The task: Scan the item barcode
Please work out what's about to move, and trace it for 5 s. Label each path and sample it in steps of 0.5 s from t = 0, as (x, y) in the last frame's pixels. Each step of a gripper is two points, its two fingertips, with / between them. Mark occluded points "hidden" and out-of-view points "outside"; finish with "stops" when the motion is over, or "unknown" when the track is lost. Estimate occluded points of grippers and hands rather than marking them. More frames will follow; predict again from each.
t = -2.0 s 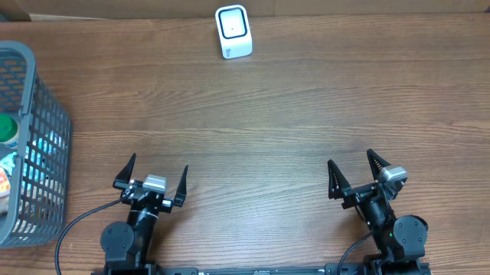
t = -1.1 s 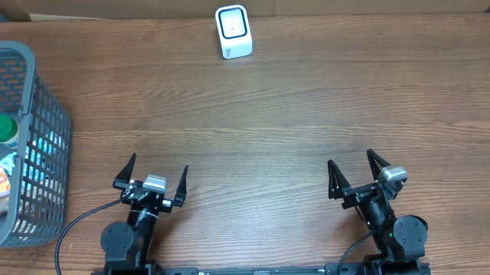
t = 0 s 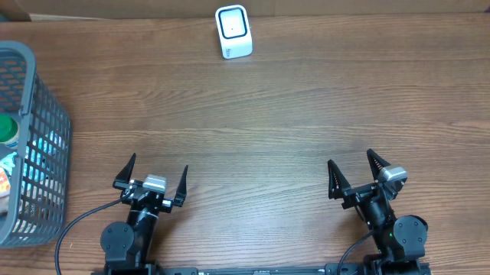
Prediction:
robot's left gripper: (139, 156)/(181, 166) (139, 156)/(181, 166) (139, 156)/(181, 166) (139, 156)/(181, 166) (139, 156)/(181, 166) (139, 156)/(181, 166) (139, 156)/(181, 166) (137, 156)/(179, 165) (130, 156)/(173, 161) (110, 120)/(158, 119) (113, 90)/(156, 78)

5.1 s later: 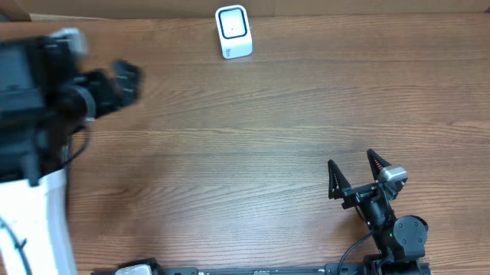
robot's left gripper: (79, 96)/(123, 74) outside outside outside (9, 217)/(23, 191) (19, 207)/(19, 206) outside outside (3, 226)/(12, 198) (14, 231)/(25, 202) (17, 213)/(19, 209)

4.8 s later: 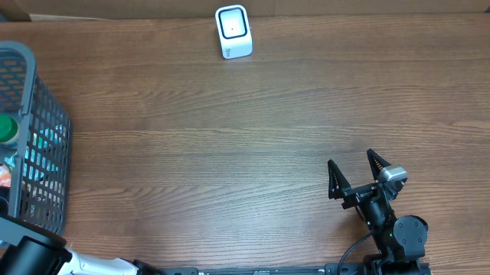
robot's left gripper: (15, 226)/(24, 204) (20, 212)/(21, 210) outside outside outside (18, 231)/(36, 194) (21, 231)/(37, 198) (23, 217)/(27, 208) (23, 213)/(23, 213) outside (17, 232)/(36, 193)

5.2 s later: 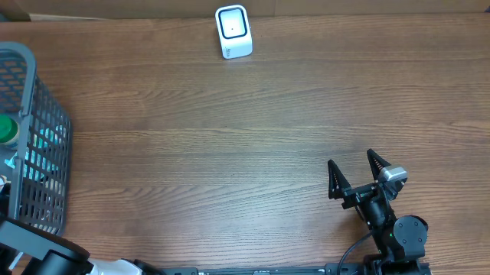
robot's left gripper: (19, 230)/(37, 193) (27, 221)/(35, 205) (32, 213)/(32, 212) (19, 209)/(19, 209) outside outside/(4, 186) outside/(18, 200) outside/(11, 199) outside/(6, 199) outside (0, 204)/(0, 204)

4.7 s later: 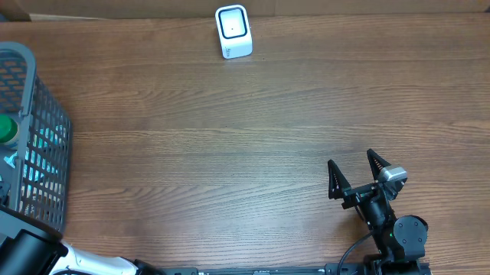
cream and brown snack pouch: (2, 188) (1, 183) (15, 78) (178, 78) (221, 115) (223, 131) stops
robot's left gripper: outside outside outside (161, 68)/(161, 68) (218, 104)/(218, 104) (208, 123)/(232, 113) (194, 108)/(221, 100) (121, 88)/(160, 76) outside outside/(1, 115) outside/(16, 118)

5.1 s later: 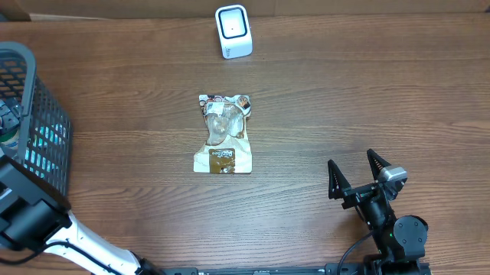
small jar with green lid: (7, 131) (7, 132) (8, 133) hidden hidden (112, 88) (142, 101) (169, 112) (181, 122) (184, 125) (186, 125)
robot's left gripper: outside/(17, 119) outside/(14, 121) outside/(8, 125) outside outside (38, 84)/(56, 69) (128, 98)/(145, 90) (154, 107)/(170, 99) (168, 120)/(180, 111) (171, 132)/(193, 105) (159, 122)/(185, 95)

